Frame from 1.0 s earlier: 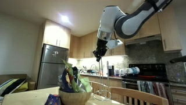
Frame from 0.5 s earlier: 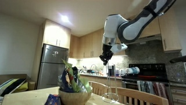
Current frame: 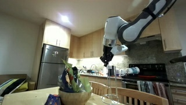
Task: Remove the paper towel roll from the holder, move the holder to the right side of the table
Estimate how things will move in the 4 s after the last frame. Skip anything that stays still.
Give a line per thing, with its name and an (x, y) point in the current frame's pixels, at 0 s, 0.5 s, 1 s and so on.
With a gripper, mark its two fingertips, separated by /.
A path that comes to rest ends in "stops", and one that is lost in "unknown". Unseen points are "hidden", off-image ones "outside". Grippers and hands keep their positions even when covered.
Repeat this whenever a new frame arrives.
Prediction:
metal paper towel holder: (111, 88) (112, 89) (113, 91) (112, 92) stops
gripper: (106, 66)/(105, 66) (108, 69)/(107, 69) (110, 71)/(109, 72) (110, 74)/(109, 75) (110, 74)/(109, 75) (112, 72)/(106, 73) (111, 64)/(102, 65) (108, 60)/(100, 62) (105, 66)/(99, 70)

